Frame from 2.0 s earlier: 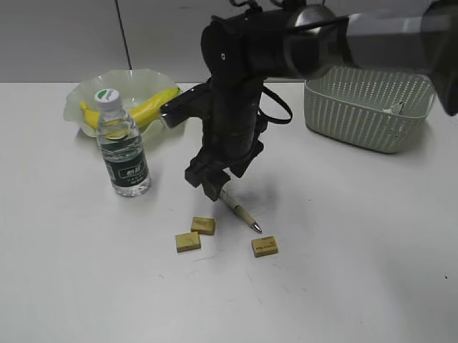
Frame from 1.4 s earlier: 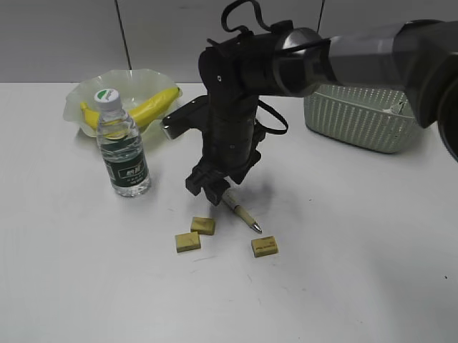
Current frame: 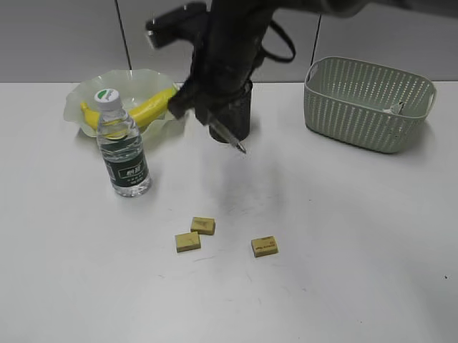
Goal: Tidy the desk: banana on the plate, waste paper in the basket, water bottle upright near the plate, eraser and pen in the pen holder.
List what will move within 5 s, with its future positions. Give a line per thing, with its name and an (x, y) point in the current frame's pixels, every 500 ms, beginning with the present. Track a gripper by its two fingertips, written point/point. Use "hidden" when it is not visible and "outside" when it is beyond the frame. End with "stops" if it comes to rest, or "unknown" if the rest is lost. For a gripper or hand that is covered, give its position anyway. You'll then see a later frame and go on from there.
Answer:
white and beige pen: (215, 124) (215, 98) (214, 72) (213, 46) (216, 67) (220, 86) (224, 100) stops
robot's right gripper: (204, 120)/(210, 117) outside outside (211, 39)/(217, 38) (214, 65)/(220, 64) (210, 79)/(229, 73) (220, 72)/(249, 64) (288, 48)/(321, 33) outside outside outside

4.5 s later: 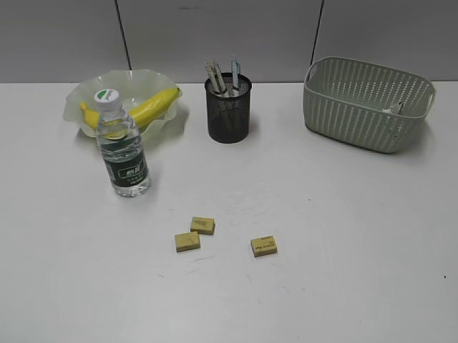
yellow eraser: (188, 242) (188, 242) (188, 242) (188, 242) (188, 242) hidden hidden hidden hidden (262, 39) hidden
robot's left gripper: outside outside outside (125, 165)/(146, 185) (159, 205)/(172, 234) (169, 224)/(181, 254) (177, 234)/(189, 263) (174, 241)/(178, 253) (200, 151)/(206, 163) (249, 40)/(260, 48) (238, 54)/(248, 58)

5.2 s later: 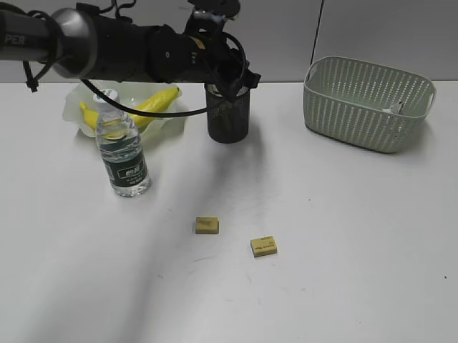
robot's left gripper: (235, 65)/(245, 69) (235, 74)/(245, 78) (230, 64)/(250, 72) (226, 10)/(249, 18) outside (96, 27)/(118, 41) outside outside stops
robot's right gripper: outside outside outside outside outside outside outside outside outside (405, 165)/(430, 136) (286, 208)/(290, 177)

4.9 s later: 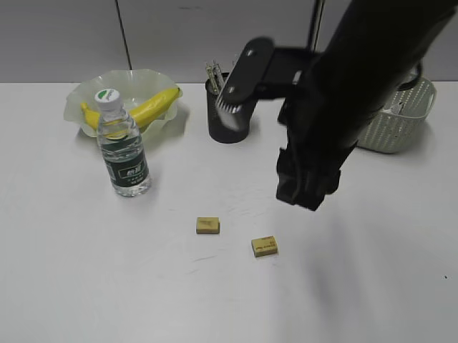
yellow eraser: (264, 247) (264, 247) hidden (263, 249) (228, 182) (215, 81) hidden hidden hidden hidden hidden
robot's right gripper: (288, 192)/(297, 161) (269, 225)/(267, 195) (265, 251)/(263, 225) (266, 261)/(264, 240) (238, 211)/(239, 198) (202, 77)/(210, 65) (222, 51)/(232, 43) (225, 80)/(234, 74) (219, 72)/(238, 61) (245, 34)/(268, 20) outside

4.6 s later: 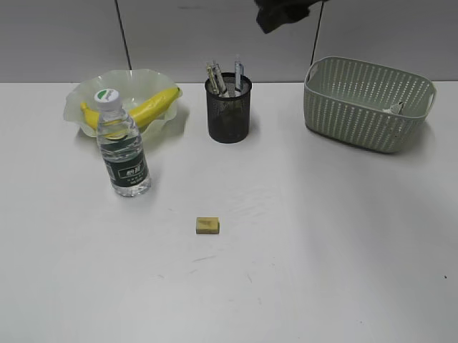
robot's left gripper: outside outside outside outside outside (104, 190)/(120, 210) (192, 166)/(200, 188) (194, 202)/(198, 227) (199, 204)/(202, 229) (201, 213)/(204, 234) (217, 199)/(219, 209)
robot's right gripper: (265, 25)/(289, 10) (396, 9)/outside (240, 14)/outside outside stops

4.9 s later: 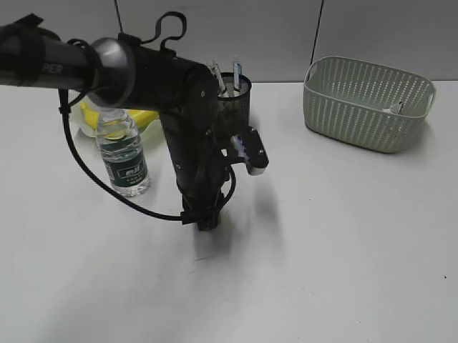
yellow eraser: (210, 218) hidden hidden hidden hidden (230, 93) stops
robot's left gripper: (207, 215)/(208, 225) (265, 69)/(272, 78) (237, 56)/(244, 63) (232, 83)/(238, 91) (225, 68)/(240, 86) outside outside outside outside stops

